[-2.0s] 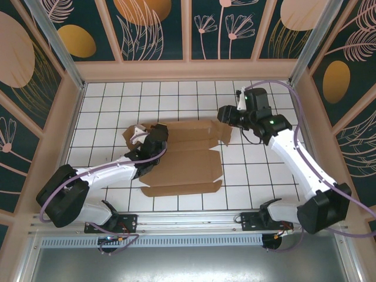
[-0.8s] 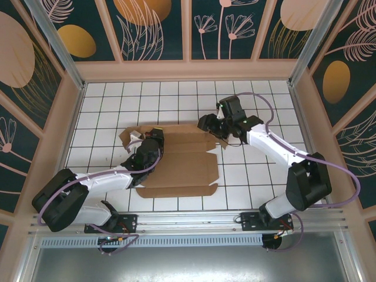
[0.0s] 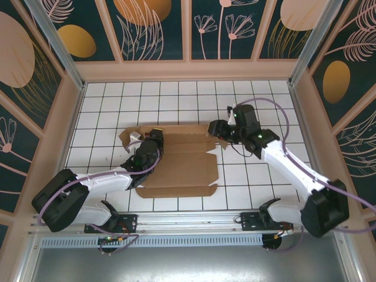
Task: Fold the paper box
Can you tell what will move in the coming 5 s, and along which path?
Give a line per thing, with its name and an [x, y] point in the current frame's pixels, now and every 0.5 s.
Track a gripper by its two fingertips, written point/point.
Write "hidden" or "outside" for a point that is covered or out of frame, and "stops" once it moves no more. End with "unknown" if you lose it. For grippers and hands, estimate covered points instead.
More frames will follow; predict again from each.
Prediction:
brown cardboard box: [175, 160] [175, 160] [175, 160] [175, 160] [174, 160] [174, 159] [174, 157] [176, 154] [177, 151] [176, 151] [175, 154]
robot's right gripper: [209, 128]/[216, 131] [215, 155]/[215, 155] [242, 134]/[246, 135] [225, 141]/[230, 138] [214, 143]/[218, 138] [211, 141]/[215, 137] [209, 138]/[212, 135] [210, 130]/[213, 128] [211, 129]/[214, 127] [209, 131]/[213, 128] [215, 137]/[221, 131]

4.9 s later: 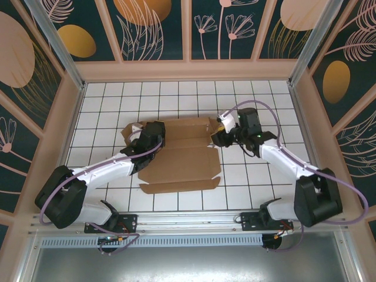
robot's right gripper: [212, 136]/[218, 131] [230, 124]/[238, 120] [219, 133]/[225, 127] [207, 134]/[213, 126] [215, 134]/[221, 127] [218, 140]/[224, 131] [230, 125]/[234, 121] [224, 142]/[228, 138] [218, 144]/[222, 139] [209, 141]/[215, 133] [206, 138]/[215, 130]

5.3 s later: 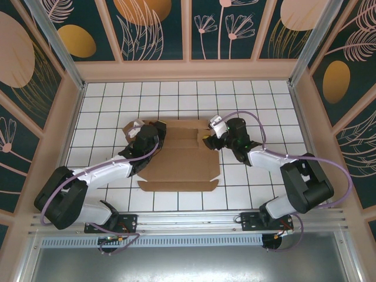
brown cardboard box: [175, 155] [175, 156] [175, 157] [177, 155] [178, 154] [177, 153] [175, 150] [178, 152] [182, 154] stops
robot's left gripper: [163, 124]/[163, 124] [164, 125]/[164, 125] [164, 124]/[164, 124] [163, 123]/[163, 123] [164, 123]/[164, 122] [164, 123]/[164, 122] [163, 126]/[163, 124] [149, 135]/[154, 126] [149, 115]/[157, 109] [146, 123]/[154, 117] [151, 130]/[159, 124]
robot's right gripper: [205, 137]/[215, 128] [202, 141]/[212, 131] [205, 135]/[211, 130] [209, 128]/[211, 127] [210, 126]/[211, 126] [209, 124]/[210, 124] [208, 126]/[209, 126] [212, 127]/[213, 127] stops

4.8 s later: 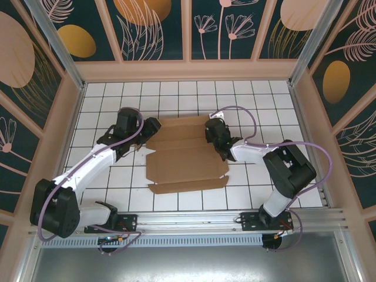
brown cardboard box: [183, 154] [184, 152] [186, 151] [187, 150] [188, 150] [188, 149] [190, 151] [191, 153] [192, 155] stops
robot's left gripper: [151, 131]/[158, 124] [151, 127]/[157, 122] [149, 126]/[155, 120] [112, 121]/[117, 118] [129, 132]/[134, 130] [142, 132]/[148, 130] [148, 132]/[154, 132] [149, 133]/[158, 135] [152, 135]/[160, 138] [155, 137]/[162, 142] [157, 141]/[164, 146]

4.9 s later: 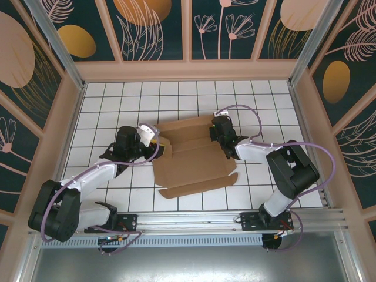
brown cardboard box: [194, 156] [191, 153] [189, 153] [180, 154] [180, 154] [181, 153] [182, 153] [182, 152] [183, 149] [184, 146] [186, 134]
robot's left gripper: [158, 141]/[164, 146] [151, 135]/[162, 140] [152, 128]/[159, 130] [149, 127]/[150, 127] [149, 127]/[150, 127] [146, 132]/[155, 132] [137, 135]/[156, 131] [122, 130]/[141, 124] [136, 130]/[152, 123] [140, 123]/[155, 117] [140, 121]/[156, 114]
robot's right gripper: [218, 126]/[219, 126] [218, 126]/[219, 126] [218, 127]/[219, 127] [214, 131]/[215, 131] [214, 131]/[215, 131] [214, 132]/[219, 132] [213, 131]/[228, 130] [208, 118]/[221, 114] [199, 118]/[202, 116] [203, 113]/[206, 112] [210, 114]/[213, 114]

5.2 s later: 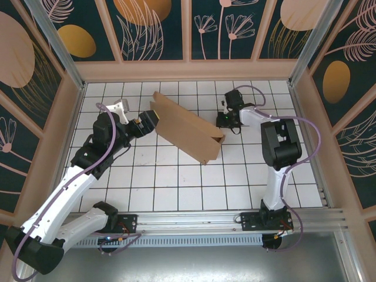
brown cardboard box: [187, 129] [186, 135] [186, 135] [188, 134] [202, 128] [197, 128] [193, 128] [193, 128] [192, 127] [189, 122] [187, 119]
robot's left gripper: [139, 120]/[155, 113] [135, 118]/[152, 110] [131, 115]/[150, 108] [128, 118]/[147, 110] [128, 120]/[147, 113] [124, 120]/[143, 111] [123, 122]/[143, 115] [125, 126]/[144, 120] [124, 128]/[143, 121] stops
robot's right gripper: [219, 124]/[223, 124] [222, 145]/[231, 148] [213, 129]/[226, 129] [203, 131]/[211, 131] [215, 141]/[220, 144] [215, 126]/[227, 128] [212, 114]/[222, 108] [211, 118]/[217, 114] [210, 121]/[219, 115] [214, 120]/[216, 118] [218, 130]/[224, 128]

